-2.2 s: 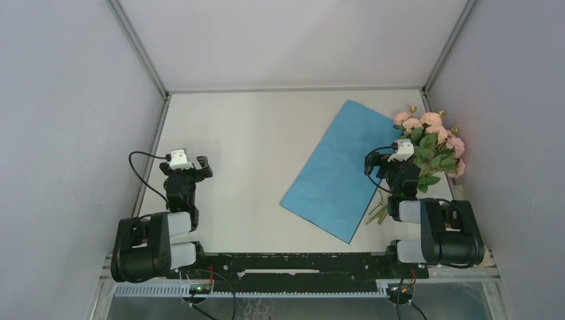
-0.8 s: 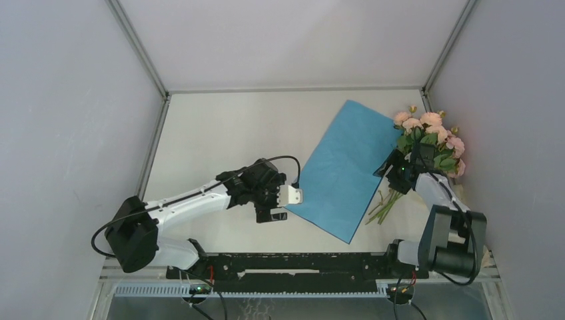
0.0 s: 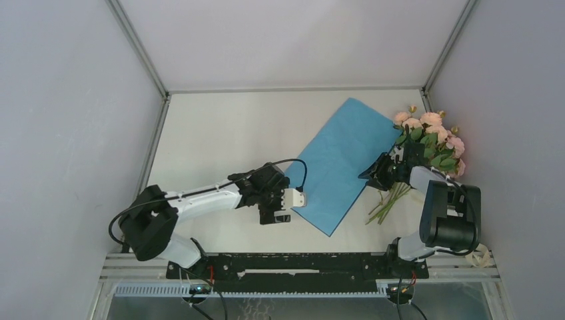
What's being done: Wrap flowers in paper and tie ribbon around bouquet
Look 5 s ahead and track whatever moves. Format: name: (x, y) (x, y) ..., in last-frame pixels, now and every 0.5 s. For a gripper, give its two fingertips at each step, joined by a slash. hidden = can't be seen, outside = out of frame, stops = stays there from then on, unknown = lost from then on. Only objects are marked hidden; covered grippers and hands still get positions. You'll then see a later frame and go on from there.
blue wrapping paper: (339, 165) (339, 165) (339, 165) (336, 164) (335, 163) (334, 160) (345, 155) stops
robot's left gripper: (277, 196)/(277, 220) (280, 194)/(281, 217) (287, 187)/(285, 211) (303, 193)/(298, 211) (304, 194)/(300, 208) (302, 196)/(299, 208) (300, 183)/(299, 211) (297, 174)/(299, 197) (293, 174)/(296, 195) (297, 186)/(298, 199) (293, 181)/(295, 193)
robot's right gripper: (359, 176)/(366, 182) (354, 173)/(361, 181) (359, 178)/(367, 187) (355, 178)/(360, 184) (351, 179)/(355, 184) (348, 178)/(348, 178) (344, 161)/(344, 161) (339, 159)/(339, 159) stops

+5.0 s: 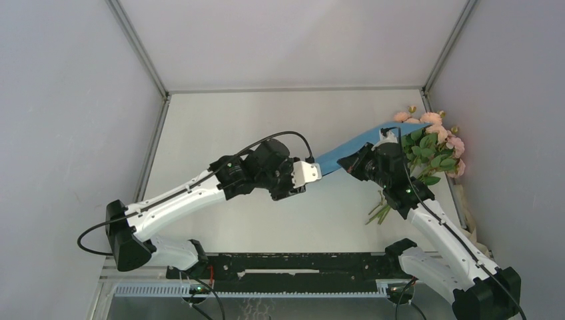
blue wrapping paper: (346, 156) (346, 157) (346, 157) (346, 157) (345, 159) (343, 162) (337, 170) (320, 180) (310, 170) (303, 172) (297, 178)
robot's left gripper: (292, 179)/(295, 192) (296, 175)/(299, 190) (297, 181)/(300, 195) (297, 183)/(299, 192) (294, 174)/(296, 182) (293, 179)/(293, 179) (301, 182)/(301, 182) (291, 161)/(291, 161) (249, 145)/(249, 145) (221, 172)/(221, 172) (197, 193)/(208, 179)
robot's right gripper: (339, 162)/(339, 162) (338, 162)/(338, 162) (339, 162)/(339, 162) (339, 162)/(339, 162) (339, 162)/(339, 162) (337, 165)/(339, 166) (332, 180)/(348, 189) (336, 187)/(350, 198) (337, 181)/(353, 190) (328, 167)/(347, 174) (339, 159)/(361, 164)

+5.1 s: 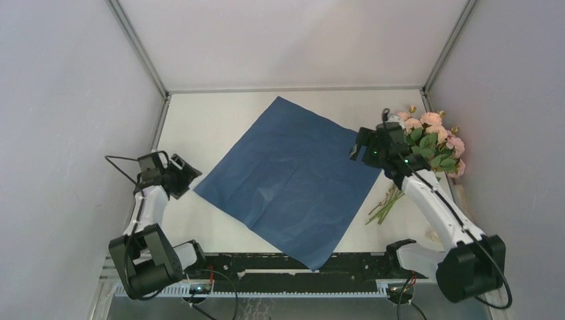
peach flower stem: (403, 156) (403, 156) (403, 156) (403, 156) (405, 153) (407, 149) (341, 130) (286, 128) (279, 142) stops
robot's left gripper: (190, 187)/(200, 174) (233, 183)/(240, 186) (222, 186)/(228, 190) (209, 158)/(221, 160) stops
robot's right gripper: (353, 153)/(376, 159) (366, 164)/(380, 170) (374, 162)/(384, 166) (400, 166)/(407, 169) (401, 170)/(405, 171) (409, 159)/(409, 159) (388, 122)/(388, 122) (285, 148)/(285, 148) (294, 149)/(307, 147) (393, 159)/(405, 163) (411, 170)/(419, 173)

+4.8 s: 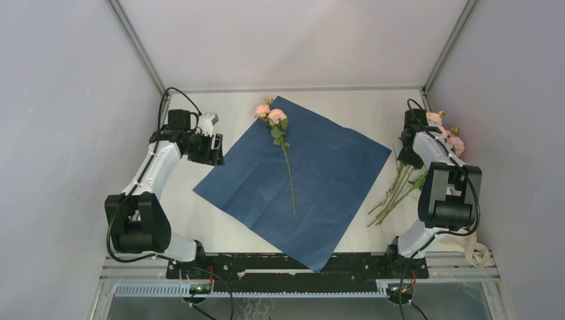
peach flower stem: (418, 160) (418, 158) (398, 155) (346, 149) (294, 143) (282, 142) stops
white flower stem: (412, 161) (412, 161) (412, 161) (412, 161) (412, 161) (412, 161) (412, 161) (412, 161) (413, 159) (428, 130) (399, 100)
robot's right gripper: (408, 165)/(416, 168) (411, 172)/(413, 173) (426, 152)/(426, 152) (344, 115)/(344, 115) (288, 149)/(292, 149) (351, 138)/(361, 140) (404, 165)/(410, 168) (407, 170)/(409, 171) (406, 170)/(406, 170) (431, 145)/(431, 145) (387, 123)/(387, 123)

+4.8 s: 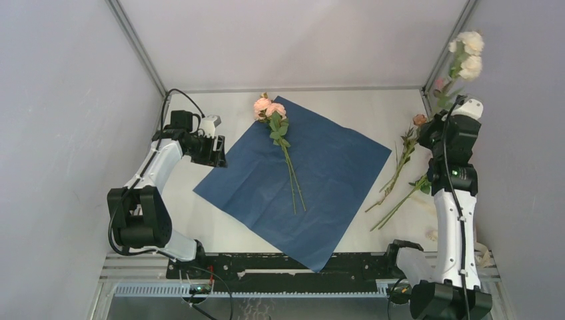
white flower stem: (443, 99) (304, 102) (287, 124) (281, 142) stops
rust-brown rose stem: (401, 160) (401, 160) (401, 160) (401, 160) (401, 160) (401, 160) (387, 157) (349, 149) (310, 142) (296, 142) (300, 146)
robot's right gripper: (423, 126)/(423, 126) (307, 130)/(307, 130) (284, 152)/(284, 152) (278, 149)/(286, 147) (342, 133)/(358, 134) (394, 165)/(409, 172) (400, 169)/(400, 169) (417, 138)/(417, 138) (303, 142)/(303, 142) (292, 148)/(301, 145) (382, 140)/(394, 144)

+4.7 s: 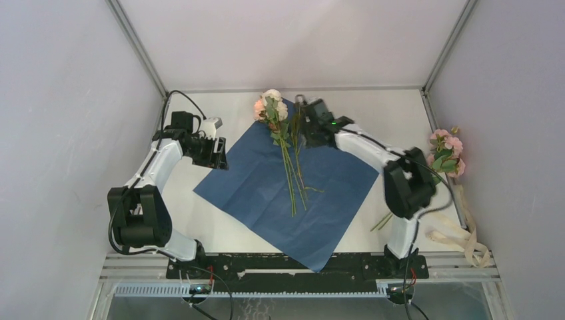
pink flower stem: (427, 177) (427, 177) (427, 177) (431, 160) (413, 160) (407, 164) (407, 166) (411, 166) (420, 146) (424, 86) (338, 120)
pink flower stem: (424, 174) (424, 174) (424, 174) (427, 159) (410, 160) (405, 165) (405, 168) (409, 169) stops
robot's right gripper: (309, 143)/(320, 140) (417, 171)/(427, 179) (420, 176)/(428, 183) (426, 172)/(426, 172) (413, 155)/(413, 155) (403, 165)/(410, 166) (408, 169)/(414, 171) (405, 186)/(411, 188) (415, 183)/(415, 183) (413, 132)/(413, 132) (297, 144)/(297, 144)

